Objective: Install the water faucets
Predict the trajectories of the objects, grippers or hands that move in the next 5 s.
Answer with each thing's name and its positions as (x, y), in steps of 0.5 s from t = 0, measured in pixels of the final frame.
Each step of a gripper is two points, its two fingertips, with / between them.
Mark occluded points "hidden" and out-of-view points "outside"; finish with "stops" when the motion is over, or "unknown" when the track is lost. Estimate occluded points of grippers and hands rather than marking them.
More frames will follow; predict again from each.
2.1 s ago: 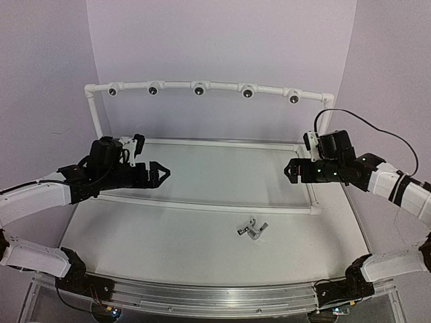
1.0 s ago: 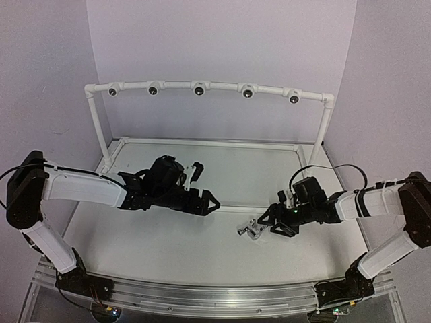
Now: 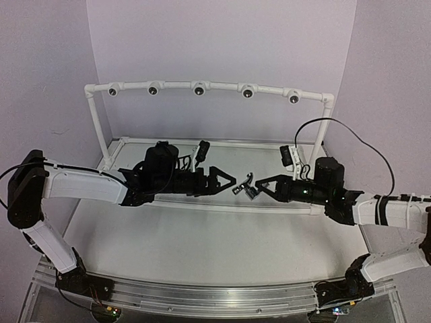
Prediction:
chrome faucet: (249, 188) (244, 173) (242, 168) (240, 183) (239, 189) (239, 190) (243, 189) (286, 163) (298, 157) (301, 151) (314, 137)
robot's left gripper: (222, 183)/(237, 180) (230, 167)/(233, 161) (235, 172)/(236, 171) (230, 184)/(231, 185) (230, 188)/(231, 189) (229, 190)/(230, 191) (208, 168)/(217, 174) (185, 190)/(206, 195) (180, 200)/(197, 205) (204, 202)/(219, 206) (203, 201)/(225, 211)
robot's right gripper: (254, 183)/(255, 182) (250, 166)/(250, 166) (246, 164)/(246, 163) (227, 165)/(234, 160) (229, 181)/(229, 179) (226, 186)/(226, 185) (235, 183)/(237, 182) (282, 154)/(287, 153) (295, 148)/(300, 147) (295, 145)/(300, 142) (304, 135)/(306, 128)

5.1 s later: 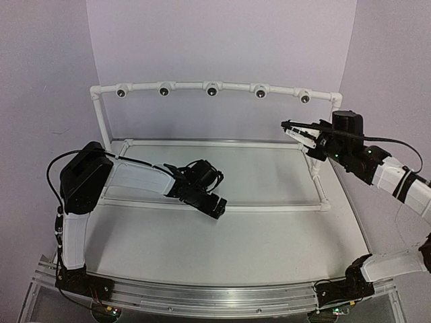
chrome faucet: (315, 135) (318, 112) (317, 109) (314, 113) (312, 117) (315, 107) stops
robot's left gripper: (203, 201)/(225, 211) (203, 202)/(221, 214) (205, 203)/(220, 214) (205, 204)/(220, 215) (207, 204)/(220, 215) (209, 204)/(220, 215) stops
robot's right gripper: (305, 132)/(307, 126) (308, 108)/(310, 102) (308, 105)/(310, 100) (305, 111)/(307, 105) (303, 117)/(305, 111) (308, 101)/(310, 96) (306, 105)/(308, 100) (307, 106)/(310, 101) (302, 102)/(305, 97) stops

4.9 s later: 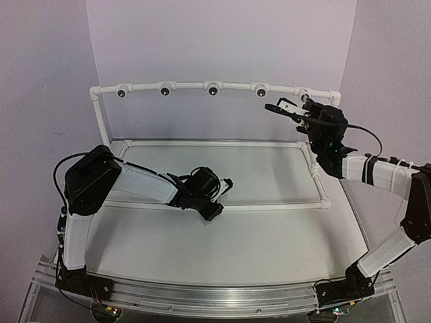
chrome faucet: (312, 107) (312, 107) (311, 106) (310, 106) (309, 105) (308, 105) (307, 104) (306, 104) stops
robot's right gripper: (305, 102)/(308, 97) (303, 101)/(306, 96) (302, 100)/(305, 95) (301, 100)/(305, 96) (301, 99)/(305, 95) (301, 98)/(306, 95) (301, 97)/(306, 94) (301, 96)/(306, 94) stops

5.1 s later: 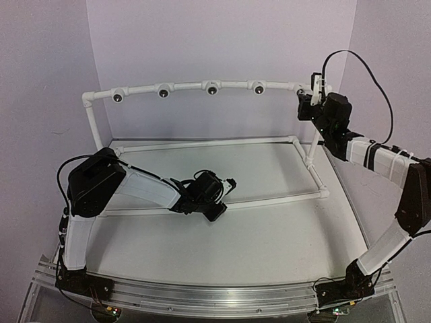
chrome faucet: (303, 103) (302, 102) (301, 102) (300, 100) (300, 99) (300, 98) (299, 97) (299, 95) stops

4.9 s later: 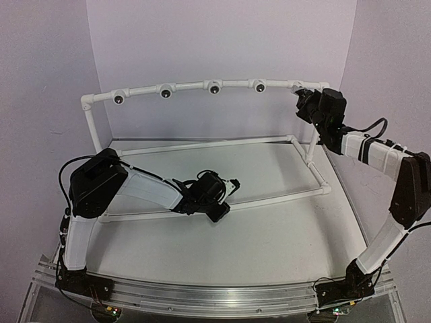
robot's right gripper: (304, 89)/(300, 93) (311, 91)/(304, 101) (317, 91)/(302, 111) (340, 102)/(332, 128) (308, 127)/(330, 114) (304, 122)/(317, 102) (303, 109)/(316, 94) (301, 105)/(313, 93) (302, 101)/(313, 91) (300, 102)/(310, 92) (299, 100)/(308, 92)

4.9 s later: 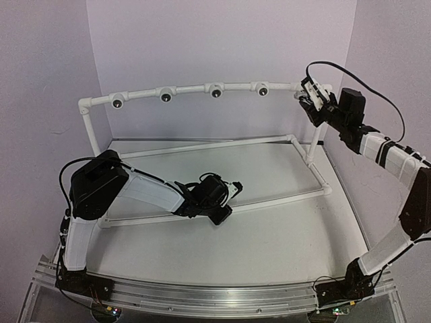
chrome faucet: (304, 97) (304, 97) (305, 95) (306, 94) (309, 93) (312, 93) (314, 95) (313, 100) stops
robot's right gripper: (299, 100)/(309, 91) (298, 100)/(306, 93) (300, 97)/(305, 93) (301, 96)/(306, 94) (302, 95)/(308, 96) (303, 93)/(307, 97) (305, 90)/(304, 95) (308, 88)/(305, 102) (317, 84)/(315, 108) (323, 95)/(328, 120) (305, 107)/(323, 97)

